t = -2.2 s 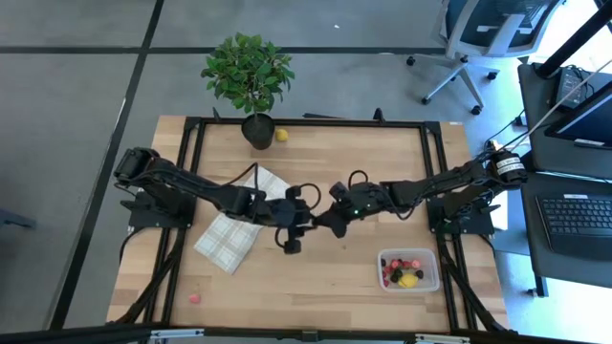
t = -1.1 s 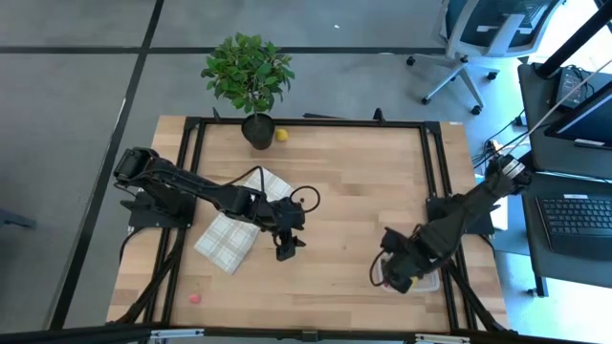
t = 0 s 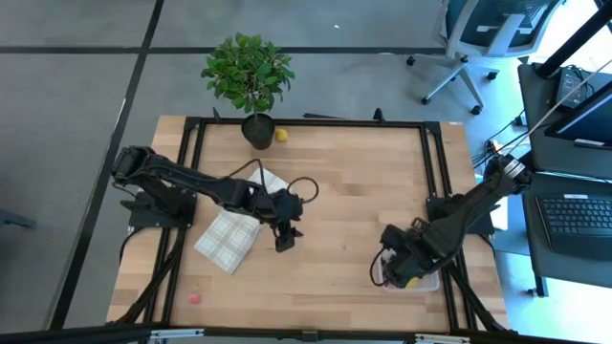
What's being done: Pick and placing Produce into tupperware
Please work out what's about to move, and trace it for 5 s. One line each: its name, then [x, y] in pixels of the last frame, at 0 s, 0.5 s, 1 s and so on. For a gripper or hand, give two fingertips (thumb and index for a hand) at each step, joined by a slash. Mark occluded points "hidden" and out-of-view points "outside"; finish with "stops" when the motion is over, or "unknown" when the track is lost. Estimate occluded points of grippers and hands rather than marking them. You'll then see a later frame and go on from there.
pink strawberry: [194, 298] [194, 298] [194, 298] hidden hidden hidden hidden hidden hidden hidden [281, 241]
robot's left gripper: [300, 221]/[302, 235] [272, 232]/[269, 247] [221, 269]/[222, 285] [173, 297]/[180, 313] [189, 290]/[198, 308] [191, 289]/[198, 305] [193, 293]/[199, 306] [194, 296]/[198, 304] [198, 300]/[200, 304] [242, 275]/[243, 277] [291, 227]/[292, 231]
robot's right gripper: [396, 261]/[404, 247] [350, 234]/[357, 220] [329, 221]/[335, 208] [320, 222]/[326, 210] [319, 223]/[324, 211] [317, 223]/[323, 211] [317, 223]/[322, 211] [317, 223]/[322, 211] [318, 227]/[322, 215] [317, 231]/[322, 223] [305, 224]/[308, 217]

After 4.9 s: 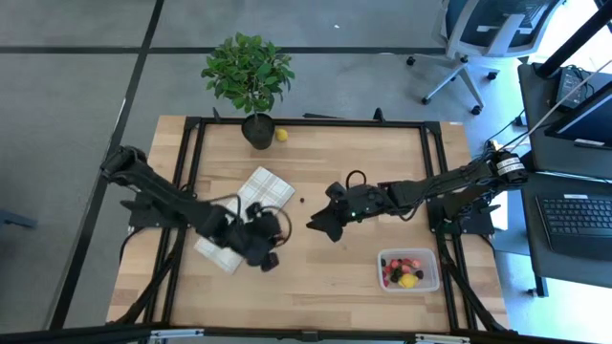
pink strawberry: [275, 248] [305, 213] [305, 212] [305, 211] [305, 211] [305, 212] [305, 212] hidden hidden hidden hidden
robot's left gripper: [282, 234]/[283, 237] [305, 211]/[306, 215] [308, 209]/[309, 213] [309, 204]/[309, 208] [309, 204]/[310, 208] [309, 205]/[310, 209] [309, 203]/[310, 207] [307, 210]/[308, 216] [305, 206]/[305, 214] [306, 198]/[307, 213] [316, 189]/[315, 206]
robot's right gripper: [307, 226]/[311, 218] [304, 219]/[308, 212] [304, 210]/[306, 207] [304, 211]/[306, 208] [304, 214]/[307, 209] [305, 215]/[308, 211] [306, 214]/[308, 212] [312, 222]/[313, 221] [352, 246]/[353, 245] [396, 267]/[399, 265] [396, 267]/[400, 264]

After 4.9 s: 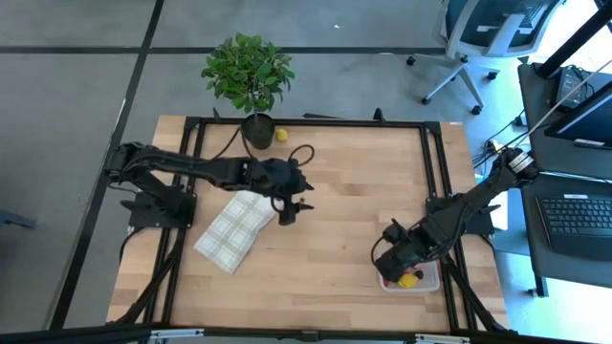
white plaid towel: [244, 220] [244, 220] [244, 220] [244, 220] [243, 220] [239, 220] [233, 220] stops
robot's left gripper: [313, 190]/[313, 207] [320, 192]/[318, 207] [308, 188]/[308, 203] [297, 187]/[300, 200] [283, 194]/[286, 204] [269, 191]/[273, 200] [256, 184]/[262, 190] [247, 182]/[251, 187] [253, 180]/[256, 184] [287, 187]/[289, 196] [290, 189]/[291, 202]
robot's right gripper: [396, 266]/[399, 264] [395, 271]/[404, 265] [374, 240]/[385, 234] [350, 207]/[360, 202] [329, 197]/[339, 191] stops

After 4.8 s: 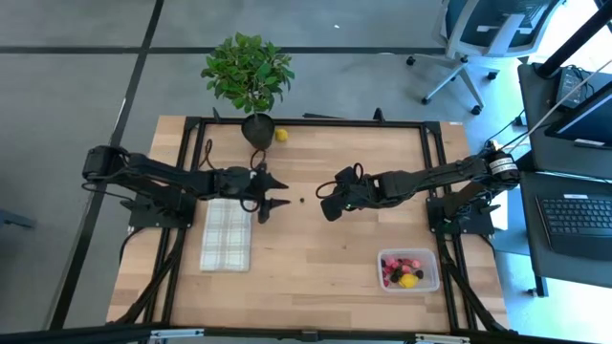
robot's left gripper: [289, 189]/[290, 202] [293, 194]/[294, 206] [304, 197]/[305, 207] [302, 198]/[304, 205] [302, 198]/[303, 203] [307, 204]/[307, 211] [308, 200]/[309, 211] [306, 202]/[307, 213] [307, 200]/[308, 210] stops

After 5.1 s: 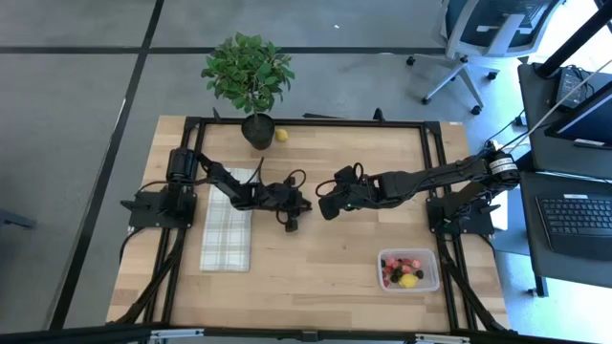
small dark blueberry: [309, 204] [325, 213] [341, 222] [354, 229] hidden hidden hidden [389, 267] stops
robot's left gripper: [310, 205]/[310, 209] [311, 205]/[311, 207] [329, 211]/[329, 212] [361, 229]/[361, 231] [391, 253]/[391, 255] [395, 264]/[395, 267] [392, 258]/[391, 264] [394, 261]/[392, 269] [382, 224]/[379, 236] [324, 171]/[326, 181] [306, 148]/[309, 160]
robot's right gripper: [324, 197]/[336, 190] [324, 199]/[336, 192] [342, 175]/[354, 167] [361, 168]/[372, 159] [363, 173]/[375, 163] [366, 174]/[377, 164] [366, 175]/[378, 165] [367, 175]/[378, 165] [366, 175]/[378, 164] [360, 165]/[372, 156] [347, 168]/[360, 158]

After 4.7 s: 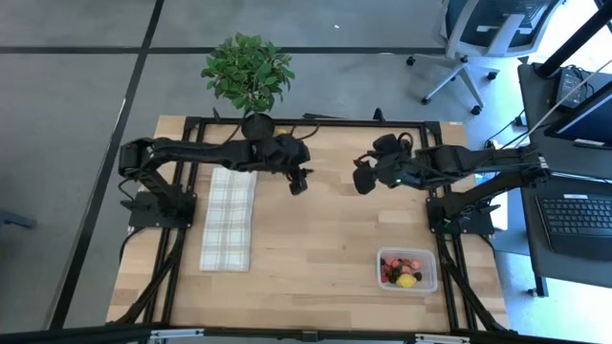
human hand: outside outside outside outside outside outside [266, 325]/[262, 313] [265, 321]/[262, 310] [265, 316]/[261, 306] [265, 312]/[261, 301] [264, 308]/[260, 296]
robot's left gripper: [310, 161]/[313, 171] [306, 151]/[310, 161] [302, 149]/[306, 159] [294, 142]/[300, 159] [303, 128]/[306, 145] [289, 126]/[288, 143] [287, 120]/[283, 136] [290, 119]/[283, 134] [287, 127]/[281, 141] [282, 122]/[278, 137] [282, 122]/[279, 137]
robot's right gripper: [355, 161]/[368, 152] [348, 170]/[362, 160] [349, 170]/[362, 160] [360, 157]/[374, 149] [376, 150]/[390, 143] [369, 150]/[382, 142] stops

